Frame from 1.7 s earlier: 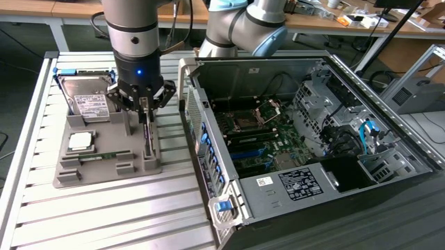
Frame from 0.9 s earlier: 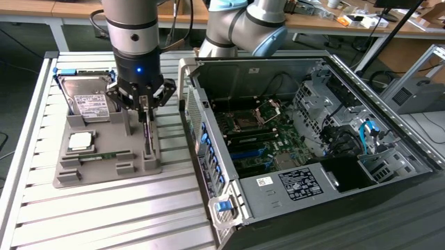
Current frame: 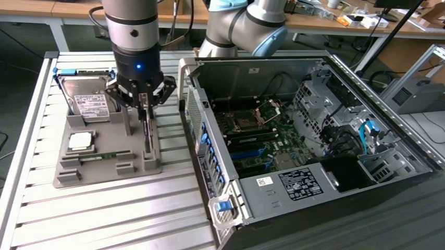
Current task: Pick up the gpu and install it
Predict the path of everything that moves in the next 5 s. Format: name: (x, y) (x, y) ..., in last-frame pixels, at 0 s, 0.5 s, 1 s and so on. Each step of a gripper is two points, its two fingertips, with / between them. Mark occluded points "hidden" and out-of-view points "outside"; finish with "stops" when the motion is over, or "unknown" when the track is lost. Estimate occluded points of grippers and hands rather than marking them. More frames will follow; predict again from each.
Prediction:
slim graphics card with metal bracket: (147, 125) (146, 123) (146, 122) (146, 120) (146, 119) (146, 118) stops
gripper: (149, 116)/(141, 116) (149, 114)/(141, 115) (149, 112)/(141, 113) (149, 111)/(141, 112) (149, 110)/(141, 111) (149, 109)/(141, 110) (149, 108)/(140, 108) stops

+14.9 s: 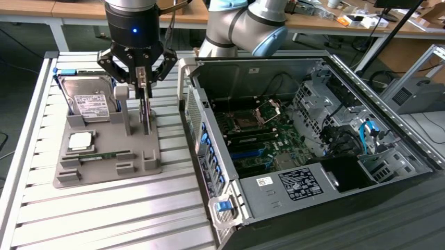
slim graphics card with metal bracket: (144, 103) (144, 103) (144, 102) (144, 102) (144, 102) (144, 100) (144, 99) (143, 96) (143, 94) stops
gripper: (148, 94)/(139, 95) (148, 94)/(139, 94) (148, 93)/(139, 94) (148, 93)/(139, 93) (148, 92)/(139, 93) (148, 91)/(139, 92) (148, 90)/(139, 91) (147, 88)/(138, 88) (147, 85)/(138, 86) stops

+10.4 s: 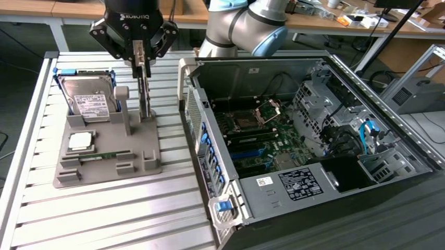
slim graphics card with metal bracket: (142, 83) (142, 81) (142, 80) (142, 79) (141, 78) (141, 77) (141, 76) stops
gripper: (147, 74)/(137, 74) (146, 73)/(137, 73) (146, 71)/(137, 72) (146, 70)/(137, 70) (146, 69)/(136, 69) (146, 68)/(136, 69) (146, 67)/(136, 68) stops

